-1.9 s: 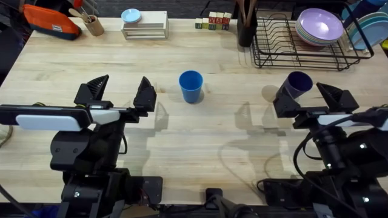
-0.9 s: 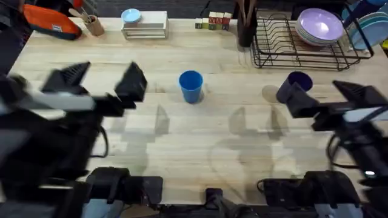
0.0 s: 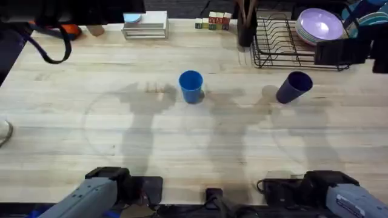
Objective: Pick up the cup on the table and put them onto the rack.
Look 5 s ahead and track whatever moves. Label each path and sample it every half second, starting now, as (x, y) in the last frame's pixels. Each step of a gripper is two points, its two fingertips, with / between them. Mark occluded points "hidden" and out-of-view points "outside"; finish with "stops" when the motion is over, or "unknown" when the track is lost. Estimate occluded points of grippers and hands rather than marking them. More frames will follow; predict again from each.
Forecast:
dark purple cup: (295, 87) (295, 87) (295, 87) (295, 87) (295, 87) (295, 87) (295, 87) (295, 87) (296, 87) (303, 85) (319, 74)
robot's left gripper: (90, 8)/(133, 5) (93, 16)/(135, 13) (94, 20)/(135, 17) stops
robot's right gripper: (320, 51)/(365, 48) (318, 53)/(362, 49) (351, 53)/outside (351, 55)/outside (347, 60)/outside (331, 67)/(367, 77) (317, 75)/(349, 85) (309, 81)/(339, 91) (310, 85)/(327, 90) (317, 87)/(317, 87) (323, 88)/(323, 88)

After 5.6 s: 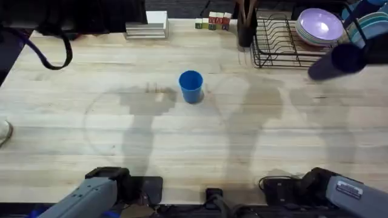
dark purple cup: (338, 62) (338, 16) (301, 21) (290, 27) (284, 34) (277, 42) (274, 45) (273, 46) stops
robot's right gripper: (362, 58)/(362, 58) (365, 8)/(365, 8) (320, 13)/(320, 13) (308, 19)/(308, 19) (289, 31)/(289, 31) (290, 35)/(290, 35) (287, 42)/(288, 42) (286, 42)/(289, 43) (284, 39)/(291, 40) (280, 20)/(289, 22) (279, 17)/(306, 20)

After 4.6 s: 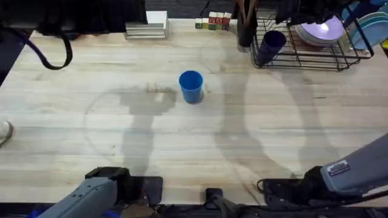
blue cup: (191, 86) (191, 86) (191, 86) (191, 86) (191, 86) (191, 86) (191, 86) (191, 86) (193, 82) (200, 69) (206, 57)
robot's right gripper: (279, 19)/(289, 20) (281, 16)/(311, 19) (267, 19)/(300, 15) (241, 36)/(271, 27) (199, 60)/(228, 51) (190, 63)/(220, 58) (186, 66)/(215, 61) (187, 74)/(215, 70) (188, 79)/(212, 75) (201, 80)/(201, 80) (205, 76)/(205, 76)

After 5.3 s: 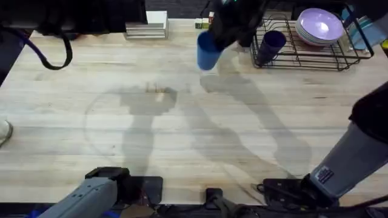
blue cup: (210, 50) (256, 17) (293, 2) (312, 7) (312, 12) (300, 16) (292, 19) (286, 25) (279, 31) (272, 36) (271, 38)
robot's right gripper: (219, 44)/(219, 44) outside outside outside (332, 4)/(332, 4) (315, 10)/(315, 10) (306, 15)/(306, 15) (297, 22)/(297, 22) (289, 32)/(289, 32) (283, 31)/(294, 33) (294, 12)/(316, 15)

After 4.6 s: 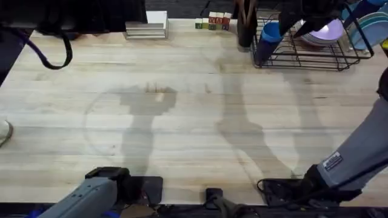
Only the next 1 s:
robot's right gripper: (283, 31)/(294, 33) (300, 1)/(332, 5) outside

